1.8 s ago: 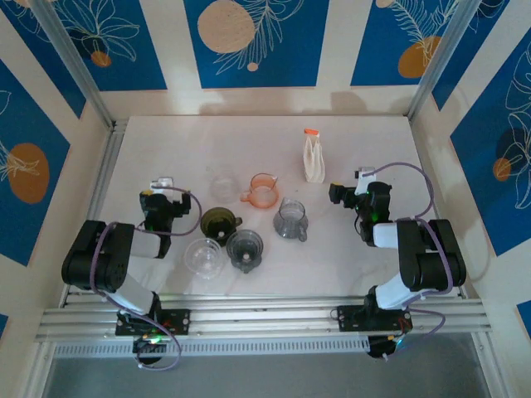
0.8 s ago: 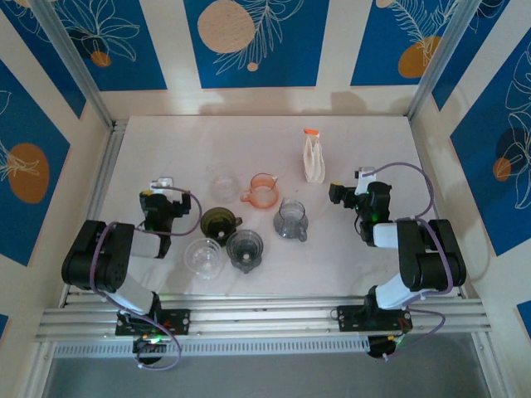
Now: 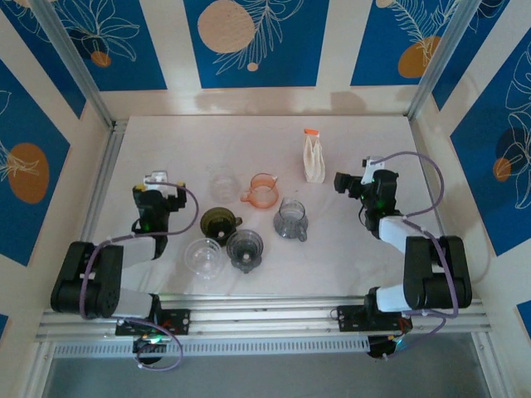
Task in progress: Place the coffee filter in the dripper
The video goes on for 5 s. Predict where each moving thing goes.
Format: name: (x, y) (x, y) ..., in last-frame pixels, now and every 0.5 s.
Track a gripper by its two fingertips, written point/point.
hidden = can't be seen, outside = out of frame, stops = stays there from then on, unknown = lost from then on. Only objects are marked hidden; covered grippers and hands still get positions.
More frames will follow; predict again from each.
gray glass pitcher: (291, 220) (291, 220) (291, 220) (291, 220) (291, 220) (292, 221) (284, 231) stops
robot's left gripper: (146, 185)/(177, 184) (130, 178)/(155, 161) (158, 172)/(178, 157) (194, 198)/(216, 190) (195, 209)/(217, 202) (195, 212)/(217, 204) (196, 210)/(219, 203) (193, 207)/(216, 199) (188, 209)/(211, 201) stops
robot's right gripper: (341, 174)/(368, 175) (360, 156)/(383, 171) (329, 169)/(347, 182) (295, 213)/(308, 212) (294, 235)/(306, 233) (295, 240)/(299, 239) (286, 255)/(298, 250) (278, 257)/(293, 249) (265, 266)/(283, 259) (256, 249)/(271, 248) (258, 249)/(264, 249)

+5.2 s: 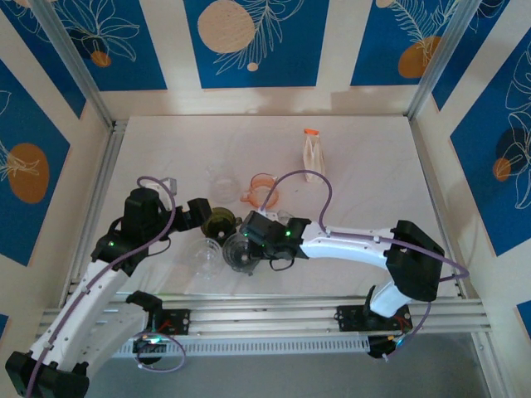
gray glass pitcher: (284, 232) (284, 232) (284, 234) (284, 234) (284, 234) (284, 234) (284, 234) (284, 234) (279, 237) (269, 243) (269, 243)
gray coffee dripper: (241, 252) (244, 253) (272, 220) (280, 215) (285, 213) (285, 216) (285, 216) (285, 216) (280, 219) (269, 225) (269, 225)
robot's left gripper: (184, 211)/(208, 204) (184, 211)/(208, 205) (184, 209)/(208, 202) (186, 208)/(211, 201) (188, 206)/(212, 199) (188, 206)/(212, 199) (188, 206)/(212, 199) (185, 205)/(210, 197) (183, 204)/(208, 196) stops
robot's right gripper: (257, 248)/(259, 248) (260, 247)/(261, 247) (290, 217)/(290, 217) (298, 211)/(298, 211) (301, 209)/(301, 209) (302, 211)/(303, 211) (300, 207)/(315, 210) (310, 218)/(315, 221) (296, 230)/(299, 232) (293, 231)/(298, 234) (308, 164)/(317, 166)

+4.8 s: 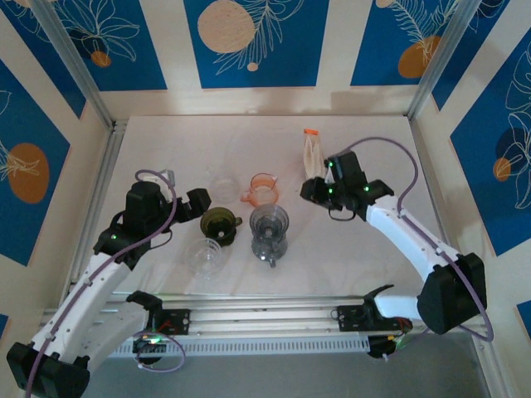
white paper coffee filter: (311, 157) (311, 157) (311, 157) (311, 157) (311, 157) (311, 156) (309, 151) (310, 146) (310, 163) (278, 221) (279, 223)
robot's right gripper: (304, 192)/(314, 196) (314, 150)/(318, 151) (311, 147)/(317, 147) (311, 150)/(317, 151) (312, 148)/(317, 149) (316, 148)/(316, 148) (315, 140)/(315, 140) (319, 128)/(320, 128) (305, 165)/(306, 165) (285, 213)/(285, 213) (275, 215)/(275, 214)

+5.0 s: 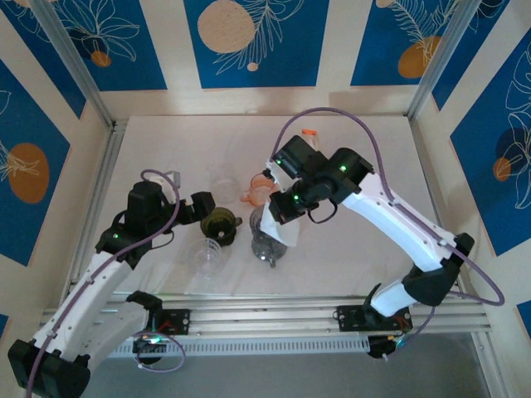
robot's left gripper: (188, 204)/(212, 198) (191, 205)/(215, 199) (194, 206)/(217, 200) (210, 201)/(229, 198) (230, 212)/(248, 214) (230, 212)/(248, 214) (234, 208)/(252, 209) (242, 217)/(253, 217) (240, 219)/(255, 219) (247, 219)/(254, 219) (246, 219)/(254, 219)
robot's right gripper: (275, 215)/(276, 215) (261, 222)/(261, 222) (256, 231)/(265, 227) (266, 209)/(281, 201) (274, 205)/(285, 199) (277, 208)/(278, 208) (283, 212)/(284, 212) (284, 215)/(285, 215) (284, 216)/(284, 216) (284, 217)/(284, 217) (276, 213)/(293, 207)

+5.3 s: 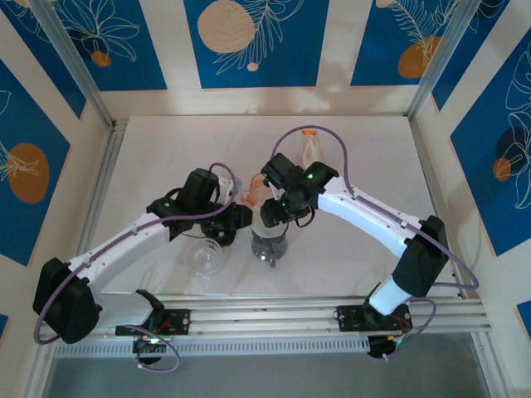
robot's left gripper: (247, 219)/(254, 219) (247, 220)/(254, 220) (247, 221)/(254, 221) (247, 221)/(254, 221) (248, 220)/(254, 220) (248, 220)/(257, 220) (242, 216)/(256, 215) (217, 225)/(234, 225) (213, 241)/(229, 240) (225, 243)/(235, 241) (238, 246)/(244, 245)
robot's right gripper: (269, 220)/(286, 214) (271, 227)/(286, 221) (271, 230)/(286, 225) (270, 230)/(286, 224) (279, 216)/(296, 210) (294, 205)/(312, 201) (304, 205)/(322, 202) (310, 236)/(325, 234) (298, 264)/(311, 260) (286, 272)/(297, 266) (277, 277)/(288, 269)

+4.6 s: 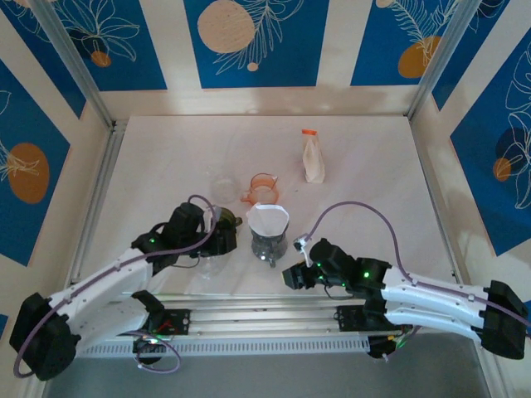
gray glass pitcher: (269, 243) (269, 243) (269, 243) (269, 242) (270, 240) (269, 237) (267, 229) (258, 219) (249, 210) (241, 200) (237, 196)
gray coffee dripper: (269, 225) (269, 225) (269, 224) (269, 223) (269, 220) (269, 218) (267, 210) (257, 200) (247, 189) (236, 179) (233, 175)
white paper coffee filter: (269, 220) (269, 220) (269, 219) (268, 218) (268, 215) (268, 213) (265, 205) (256, 195) (246, 184) (236, 174) (231, 170)
orange glass pitcher: (262, 192) (262, 192) (262, 192) (262, 192) (262, 192) (262, 192) (262, 192) (262, 187) (263, 183) (263, 179) (263, 178)
clear glass pitcher: (223, 183) (223, 183) (223, 183) (223, 183) (223, 183) (223, 183) (223, 183) (222, 182) (220, 180) (218, 178) (215, 175)
robot's left gripper: (229, 244)/(238, 242) (239, 246)/(244, 245) (236, 244)/(241, 243) (234, 244)/(239, 243) (234, 243)/(239, 242) (235, 243)/(240, 242) (234, 241)/(238, 239) (230, 241)/(234, 240) (224, 242)/(229, 240) (213, 243)/(218, 241) (205, 243)/(210, 241)
robot's right gripper: (284, 273)/(295, 267) (276, 276)/(287, 268) (274, 270)/(285, 263) (273, 265)/(283, 259) (274, 256)/(284, 252) (274, 250)/(284, 246) (272, 242)/(282, 240) (269, 233)/(277, 231) (258, 222)/(266, 220) (248, 213)/(256, 211) (244, 210)/(254, 208)

